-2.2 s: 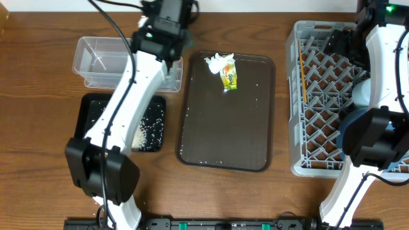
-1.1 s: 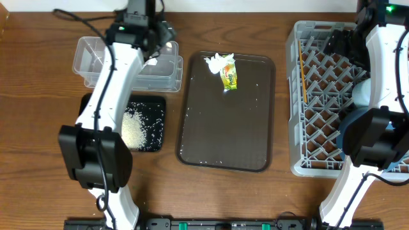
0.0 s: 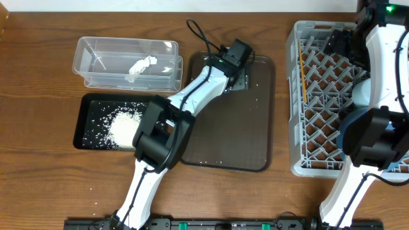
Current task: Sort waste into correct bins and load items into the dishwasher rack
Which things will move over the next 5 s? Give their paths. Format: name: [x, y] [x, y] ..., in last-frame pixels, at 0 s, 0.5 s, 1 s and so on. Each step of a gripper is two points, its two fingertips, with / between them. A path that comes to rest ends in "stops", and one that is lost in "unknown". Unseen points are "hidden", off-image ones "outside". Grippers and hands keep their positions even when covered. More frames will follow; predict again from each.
yellow-green snack wrapper: hidden hidden hidden hidden [232, 76] [234, 73] hidden [141, 61] stops
robot's left gripper: [221, 80]/[242, 80] [221, 83]/[239, 81] [225, 83]/[235, 83] [227, 86]/[228, 86] [226, 86]/[226, 86] [212, 55]/[213, 55] [136, 44]/[136, 44] [132, 53]/[136, 42] [164, 40]/[174, 28] [199, 44]/[216, 35] [197, 59]/[216, 56]

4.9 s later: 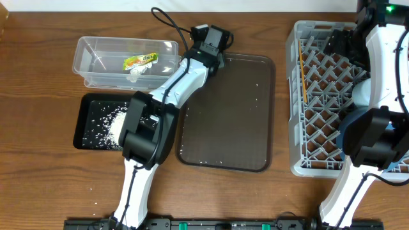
yellow-green snack wrapper: [141, 61] [141, 61] [141, 61] [141, 61] hidden [147, 62] stops
robot's left gripper: [196, 57]/[215, 54] [198, 64]/[216, 62] [210, 67]/[210, 67] [208, 32]/[209, 31] [145, 33]/[147, 31] [130, 49]/[146, 32] [108, 72]/[128, 53] [79, 144]/[103, 121] [74, 209]/[100, 185] [90, 193]/[119, 172] [127, 132]/[157, 134]

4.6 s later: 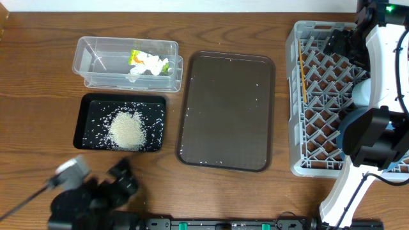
robot's left gripper: [99, 171]/[130, 156] [128, 130]/[159, 133] [121, 130]/[152, 130] [117, 131]/[148, 129] stops
robot's right gripper: [332, 54]/[363, 66] [332, 54]/[364, 66] [332, 54]/[364, 66] [332, 54]/[364, 66] [332, 53]/[364, 66] [328, 52]/[360, 64] [322, 26]/[363, 39] [349, 28]/[396, 45] [321, 84]/[356, 94] [308, 118]/[337, 120] [316, 125]/[343, 134]

